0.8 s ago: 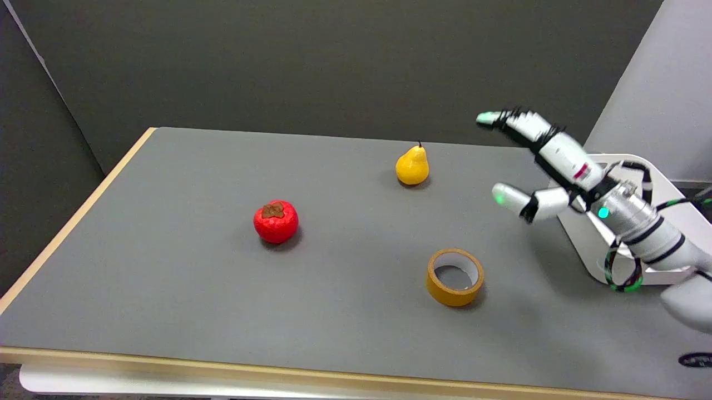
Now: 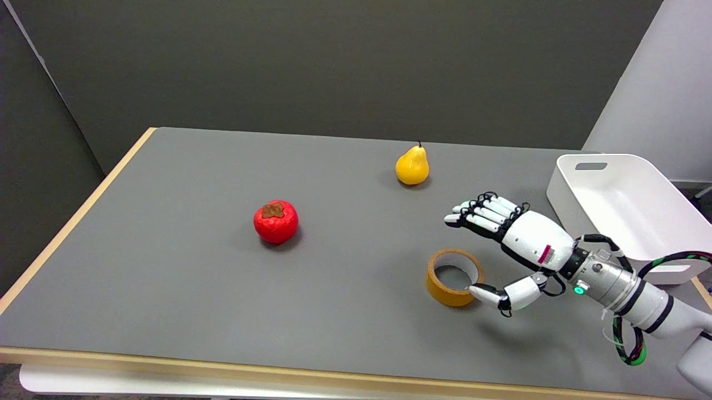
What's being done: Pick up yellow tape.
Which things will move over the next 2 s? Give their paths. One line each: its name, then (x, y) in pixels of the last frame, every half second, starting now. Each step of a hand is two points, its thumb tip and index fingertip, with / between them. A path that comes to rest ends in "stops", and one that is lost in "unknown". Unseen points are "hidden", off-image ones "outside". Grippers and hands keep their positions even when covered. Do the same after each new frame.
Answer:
white robot hand: (472, 289)/(446, 220) (463, 294)/(439, 226) (456, 302)/(433, 236) (452, 306)/(432, 242) (449, 314)/(437, 250)

